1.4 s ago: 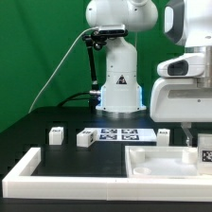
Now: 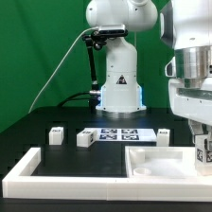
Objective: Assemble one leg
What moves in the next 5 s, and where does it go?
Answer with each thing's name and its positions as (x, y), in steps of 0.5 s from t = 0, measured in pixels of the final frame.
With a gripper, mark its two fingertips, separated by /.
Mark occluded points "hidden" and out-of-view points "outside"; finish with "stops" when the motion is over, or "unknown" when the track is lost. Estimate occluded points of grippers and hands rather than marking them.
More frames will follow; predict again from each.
gripper: (201, 145)/(210, 149) (204, 145)/(207, 149) (203, 144)/(207, 150) (196, 142)/outside (192, 145)/outside (189, 147)/outside (200, 147)/outside (199, 146)/outside (203, 145)/outside (206, 145)/(207, 149) (207, 144)/(206, 150)

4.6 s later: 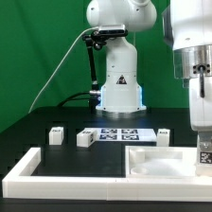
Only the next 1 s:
gripper: (207, 145)/(207, 149) (206, 143)/(207, 150) (199, 142)/outside

